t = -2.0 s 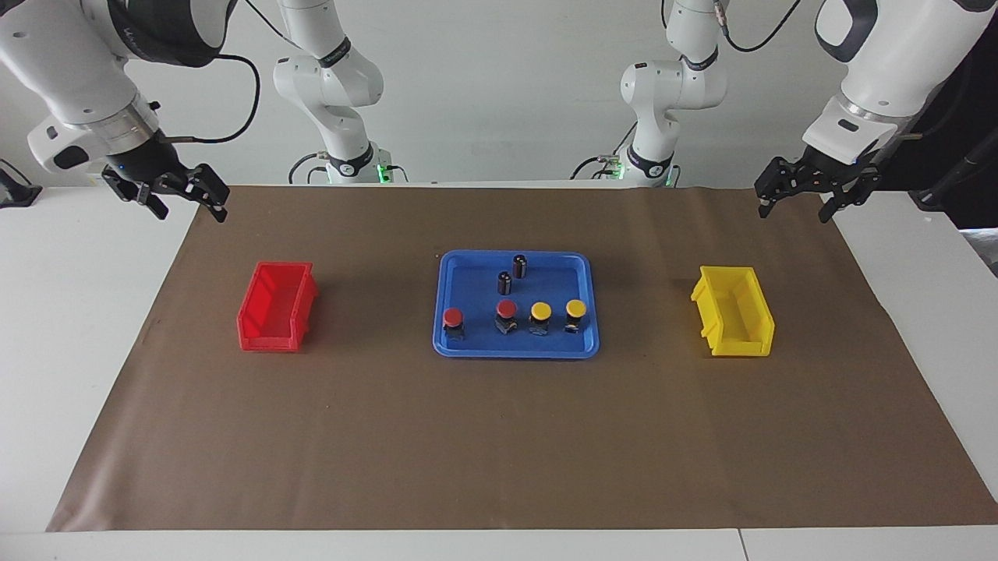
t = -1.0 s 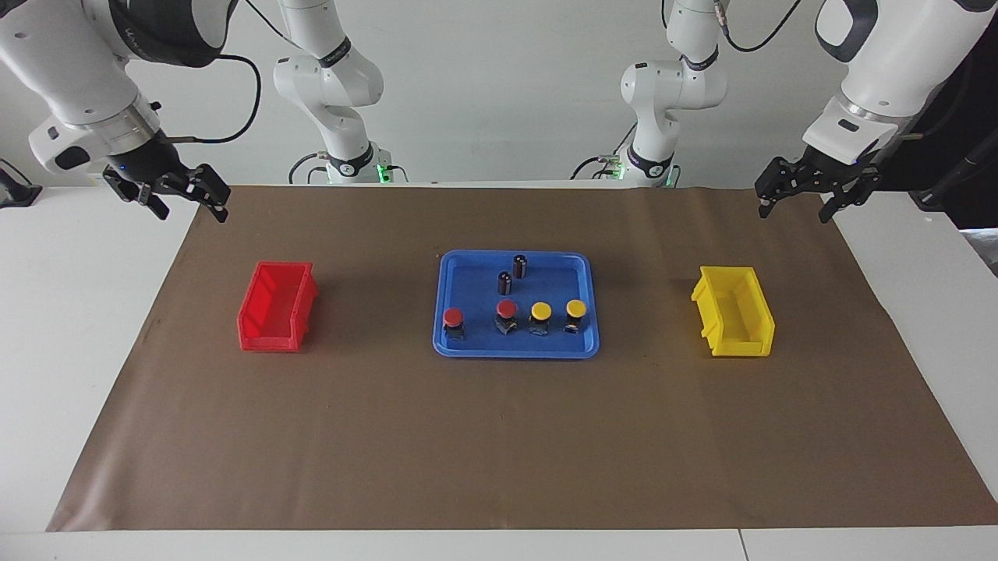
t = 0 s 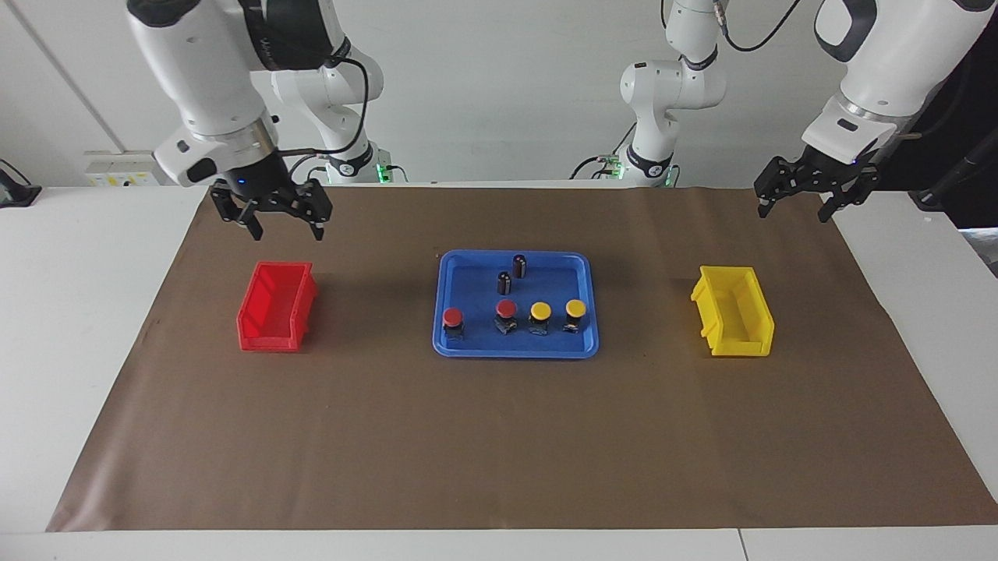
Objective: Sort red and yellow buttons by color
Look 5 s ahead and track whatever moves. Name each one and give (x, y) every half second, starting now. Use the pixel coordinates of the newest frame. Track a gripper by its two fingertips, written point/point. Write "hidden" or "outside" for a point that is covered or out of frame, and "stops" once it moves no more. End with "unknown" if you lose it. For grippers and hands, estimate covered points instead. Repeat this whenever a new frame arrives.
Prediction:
red push button: (454, 324) (454, 324) (454, 324) (453, 323) (423, 308) (325, 270) (270, 267) (274, 279) (278, 284) stops
robot's left gripper: (766, 214)/(822, 218) (766, 214)/(822, 218) (766, 214)/(822, 218) (766, 214)/(822, 217) (766, 214)/(822, 217) (673, 245)/(724, 245) (585, 298)/(620, 296) (565, 314)/(598, 311) (563, 313)/(596, 311) (569, 315)/(587, 314) (569, 316)/(587, 314)
robot's right gripper: (266, 238)/(323, 238) (415, 307)/(464, 312) (428, 324)/(471, 329) (437, 322)/(473, 325) (440, 313)/(456, 314) (314, 263)/(332, 261) (263, 266)/(280, 264) (270, 281)/(286, 279) (272, 284)/(289, 281) (260, 282)/(295, 277) (260, 266)/(307, 261)

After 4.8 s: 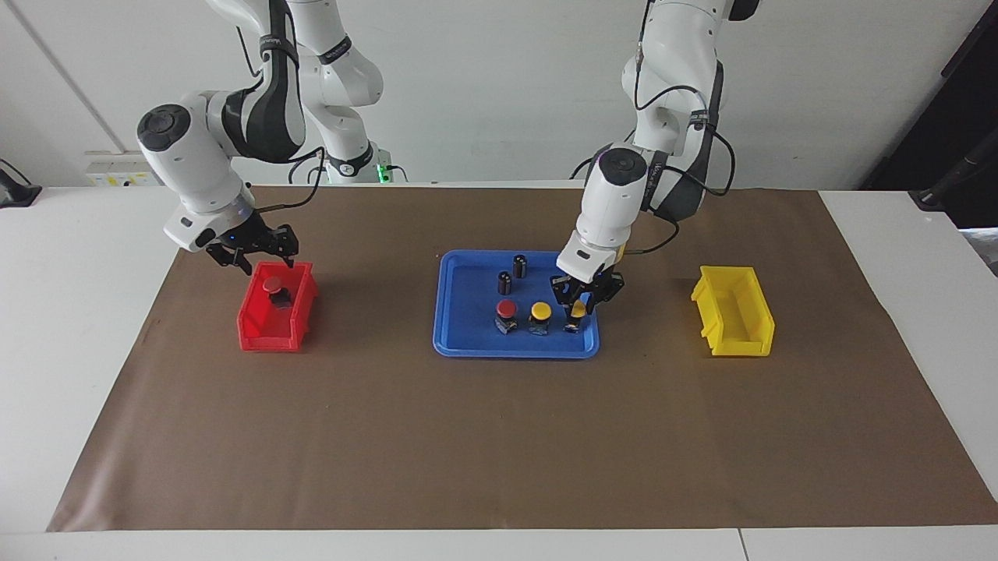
red push button: (507, 316) (507, 316) (507, 316) (507, 316) (507, 316) (507, 316) (507, 316) (507, 316) (506, 316) (453, 304) (345, 281)
yellow push button: (575, 316) (575, 316) (575, 316) (589, 304) (669, 291) (741, 287) (735, 291) (727, 293) stops
robot's left gripper: (569, 315)/(587, 314) (569, 316)/(587, 314) (567, 316)/(587, 314) (568, 316)/(587, 314) (666, 279)/(688, 277) (749, 281)/(770, 280) (734, 292)/(753, 291) (722, 295)/(741, 293) (732, 293)/(760, 291) (699, 280)/(746, 277) (566, 311)/(605, 306)
robot's right gripper: (251, 272)/(290, 266) (297, 266)/(348, 262) (297, 269)/(348, 266) (298, 269)/(349, 266) (313, 267)/(364, 266) (442, 283)/(490, 283) (474, 310)/(519, 311) (479, 317)/(518, 318) (483, 315)/(521, 315) (487, 316)/(506, 316) (317, 274)/(340, 272)

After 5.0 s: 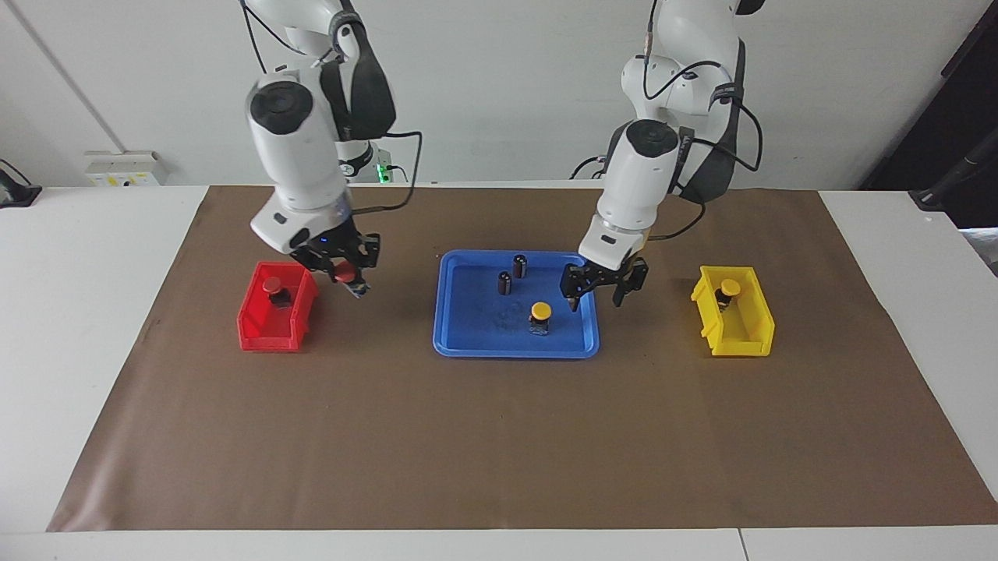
red push button: (351, 280) (285, 290) (255, 298) (264, 307) (270, 317) stops
yellow push button: (540, 318) (540, 318) (540, 318) (540, 318) (541, 318) (572, 317) (714, 307) (766, 307) (757, 314) (742, 318) (738, 319)
robot's left gripper: (575, 310)/(615, 306) (530, 316)/(568, 310) (529, 325)/(559, 320) (528, 323)/(552, 320) (530, 321)/(553, 317) (546, 322)/(565, 318) (718, 305)/(740, 303) (763, 304)/(785, 303) (754, 312)/(773, 308) (737, 319)/(754, 315) (729, 323)/(750, 318)
robot's right gripper: (334, 279)/(357, 278) (246, 289)/(268, 285) (240, 301)/(262, 296) (250, 314)/(270, 310) (259, 321)/(279, 317) (246, 316)/(285, 308) (209, 276)/(262, 267) (175, 207)/(233, 206) (150, 216)/(205, 218) (155, 216)/(212, 219) (157, 217)/(214, 219)

